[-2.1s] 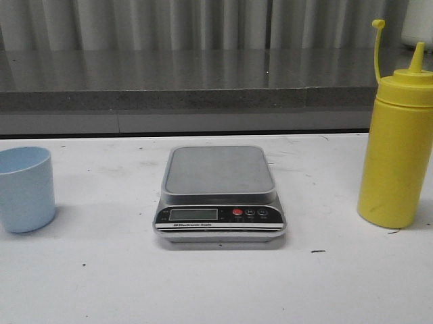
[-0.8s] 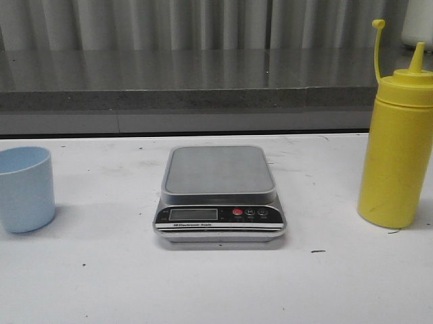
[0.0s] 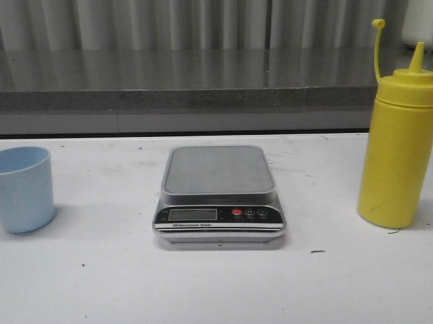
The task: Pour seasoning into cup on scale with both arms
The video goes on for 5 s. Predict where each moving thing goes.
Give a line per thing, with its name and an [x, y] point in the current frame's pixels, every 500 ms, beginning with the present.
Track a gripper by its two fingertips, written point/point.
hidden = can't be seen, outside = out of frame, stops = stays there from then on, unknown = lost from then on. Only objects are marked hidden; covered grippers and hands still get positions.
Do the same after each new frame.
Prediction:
light blue cup: [24, 189] [24, 189] [24, 189] [24, 189] [24, 189] [24, 184] [24, 177] [96, 135] [198, 119] [221, 126] [224, 133]
left gripper: outside outside outside [0, 108]/[58, 122] [5, 150]/[69, 165] [20, 169]/[65, 181] [39, 166]/[51, 172] [114, 126]/[123, 130] [217, 112]/[224, 116] [239, 122]/[247, 125] [242, 130]/[250, 132]

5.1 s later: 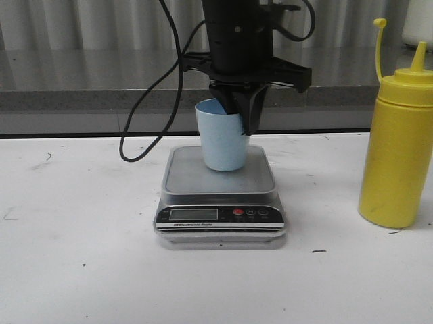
left gripper: [242, 131]/[250, 134] [232, 98]/[255, 101] [221, 65]/[259, 68] [110, 57]/[126, 59] [0, 57]/[1, 60] outside outside outside outside outside outside
right gripper: outside outside outside outside outside outside outside outside [401, 122]/[432, 115] [385, 157]/[432, 149] [370, 193]/[432, 183]

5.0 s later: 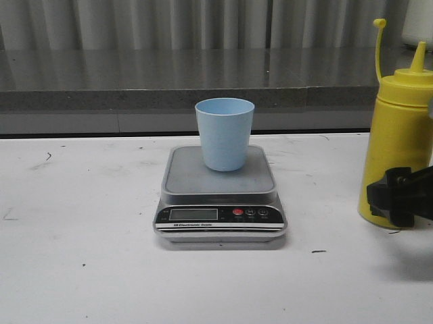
yellow squeeze bottle: [398, 144] [398, 144] [399, 144] [403, 134] [383, 88] [365, 57] [346, 46] [326, 48] [330, 41] [324, 40] [318, 39]
right gripper: [369, 194]/[432, 184] [359, 185]/[424, 175] [352, 178]/[414, 167] [356, 171]/[414, 161] [349, 139]/[403, 125] [352, 110]/[395, 91] [350, 94]/[383, 73] [342, 89]/[366, 69] [353, 73]/[371, 58] [348, 71]/[365, 56] [343, 69]/[360, 54]

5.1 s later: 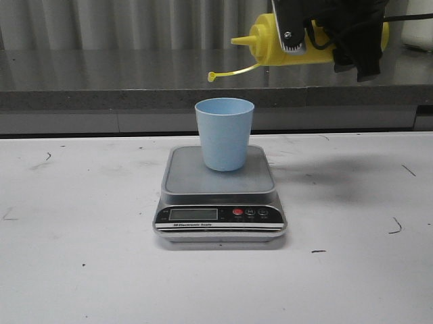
yellow squeeze bottle: [317, 38] [317, 38] [319, 23] hidden hidden hidden [427, 37] [426, 38] [425, 38] [423, 40] [420, 71]
right gripper: [342, 69]/[359, 54] [342, 69]/[358, 54] [324, 68]/[349, 49] [355, 52]/[378, 39] [388, 36]/[408, 29] [407, 44]/[432, 37] [389, 79]/[432, 68] [386, 82]/[432, 71] [386, 82]/[432, 71] [383, 85]/[432, 74] [375, 112]/[431, 104]

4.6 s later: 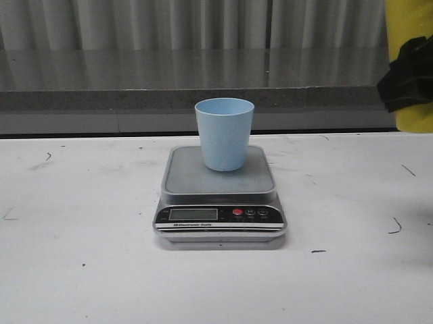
yellow squeeze bottle: [419, 45] [416, 83] [395, 137] [399, 143] stops
right gripper: [380, 90]/[432, 78] [371, 125]/[427, 116] [353, 176]/[411, 165] [348, 174]/[415, 164] [352, 175]/[423, 167] [394, 178]/[431, 170] outside outside outside outside outside

